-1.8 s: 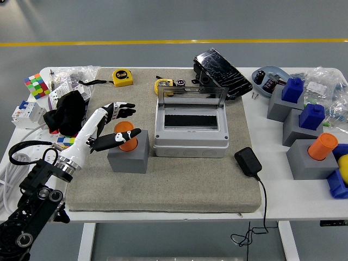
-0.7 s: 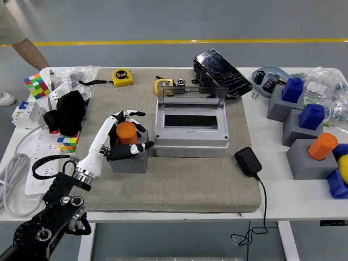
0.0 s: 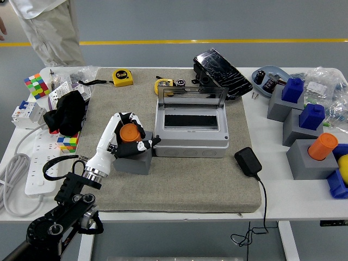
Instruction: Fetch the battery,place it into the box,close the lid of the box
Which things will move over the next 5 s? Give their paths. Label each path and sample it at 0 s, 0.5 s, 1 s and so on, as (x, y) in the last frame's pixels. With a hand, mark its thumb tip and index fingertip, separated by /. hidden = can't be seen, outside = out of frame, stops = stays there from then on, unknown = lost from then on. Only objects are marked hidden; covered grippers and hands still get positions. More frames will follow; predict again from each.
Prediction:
orange cylindrical battery: (131, 137) (146, 122) (191, 118) (189, 120) (184, 120) (178, 120) (176, 121) (176, 121) (181, 121) (192, 124) (197, 125)
white and black robot hand: (160, 139)/(144, 136) (177, 133)/(160, 121) (214, 140)/(207, 117) (209, 142)/(201, 122) (210, 142)/(205, 120) (224, 139)/(225, 108) (230, 131)/(229, 99) (193, 126)/(187, 99) (187, 135)/(180, 112) (219, 142)/(213, 117) (229, 117)/(225, 85)
human hand on the left: (6, 34)/(4, 40) (92, 40)/(91, 48) (94, 45)/(92, 50) (94, 44)/(96, 47) (102, 42)/(104, 43) (114, 41)/(115, 42) (116, 42)/(116, 44) (117, 42)/(117, 44) (116, 42)/(116, 44) stops
human hand on the right: outside (155, 2)/(158, 5) (231, 14)/(233, 22) (201, 57)/(205, 65) (184, 85)/(189, 94) (186, 88)/(190, 99) stops

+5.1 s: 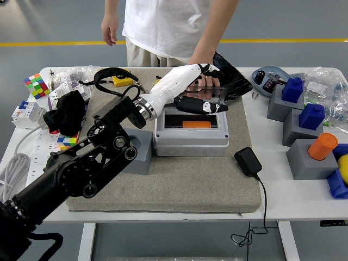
transparent box lid: (192, 96) (192, 99) (193, 107) (192, 113) (191, 116) stops
white and black robot hand: (228, 108)/(223, 75) (216, 118)/(207, 90) (225, 132)/(215, 105) (215, 102)/(205, 76) (168, 81)/(161, 59) (97, 77)/(92, 62) (87, 79)/(80, 65) (91, 80)/(85, 66) (93, 82)/(86, 69) stops
human hand on the right: (185, 87)/(190, 99) (184, 86)/(190, 96) (186, 88)/(190, 97) (164, 75)/(175, 80) (151, 67)/(166, 69) outside outside outside outside outside outside

